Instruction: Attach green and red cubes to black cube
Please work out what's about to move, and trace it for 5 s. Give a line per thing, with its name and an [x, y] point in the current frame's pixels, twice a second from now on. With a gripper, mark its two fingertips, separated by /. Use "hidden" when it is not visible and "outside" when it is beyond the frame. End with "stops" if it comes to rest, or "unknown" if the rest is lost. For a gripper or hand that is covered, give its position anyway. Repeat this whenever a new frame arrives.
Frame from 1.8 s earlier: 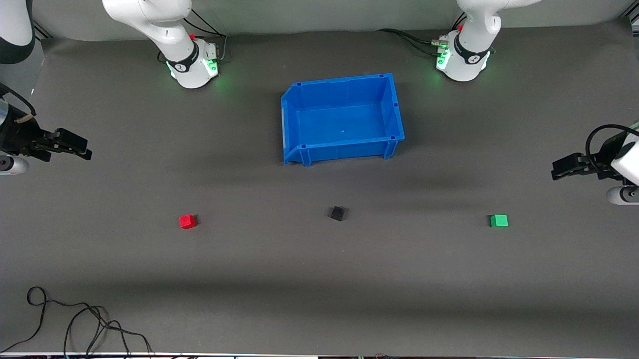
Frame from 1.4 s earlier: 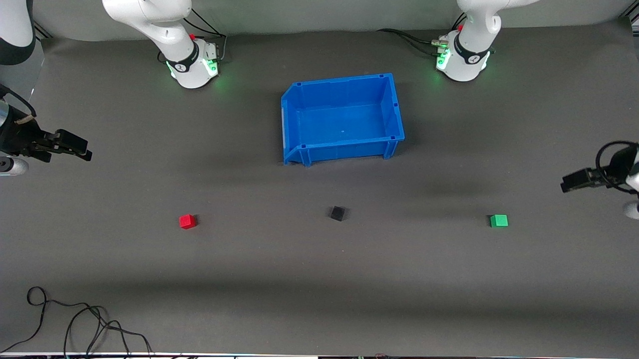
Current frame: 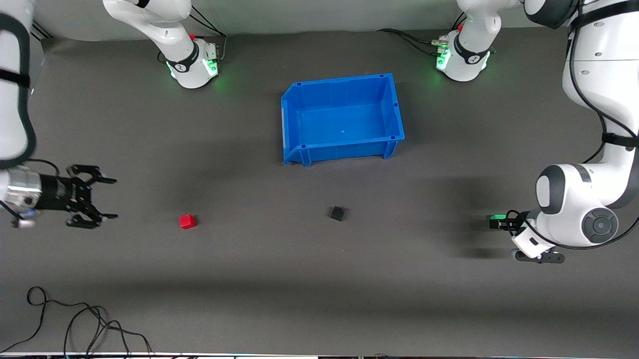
red cube: [188, 221] [188, 221] [188, 221] [188, 222] [189, 226] [197, 234] [243, 237] [287, 232] [313, 223] [321, 217] [324, 214]
green cube: [498, 220] [498, 220] [498, 221] [494, 227] [471, 235] [431, 237] [375, 225] [358, 223] [354, 221] stops
robot's left gripper: [495, 222]/[517, 223] [490, 225]/[508, 226] [495, 226]/[505, 227] [493, 235]/[503, 231] [472, 243]/[478, 234] [436, 245]/[439, 234] [379, 230]/[381, 220] [364, 230]/[365, 220] [359, 227]/[360, 217] stops
robot's right gripper: [116, 183]/[116, 215] [154, 198]/[156, 225] [177, 211]/[182, 235] [181, 215]/[185, 236] [186, 220]/[188, 230] [193, 230]/[195, 241] [240, 233]/[240, 245] [290, 229]/[287, 240] [313, 219]/[310, 230] [320, 211]/[317, 221] [323, 208]/[320, 218]

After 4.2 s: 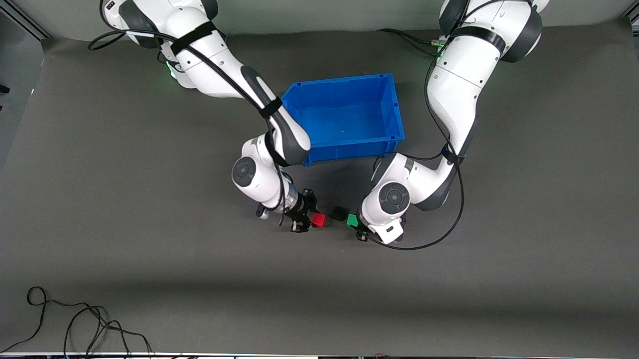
robot's left gripper: [359, 227]/[360, 217] [357, 226]/[359, 216] [356, 225]/[358, 216] [354, 225]/[356, 214] [374, 237]/[380, 210] [469, 239]/[488, 214] [524, 217]/[557, 207] [552, 187]/[594, 187] [553, 157]/[596, 157] [548, 157]/[591, 157] [549, 158]/[591, 158]
robot's right gripper: [317, 215]/[314, 226] [321, 210]/[317, 220] [324, 207]/[321, 218] [327, 205]/[324, 216] [327, 205]/[323, 218] [326, 205]/[325, 230] [296, 207]/[303, 233] [203, 192]/[223, 217] [104, 181]/[135, 197] [45, 172]/[83, 176] [29, 166]/[70, 165]

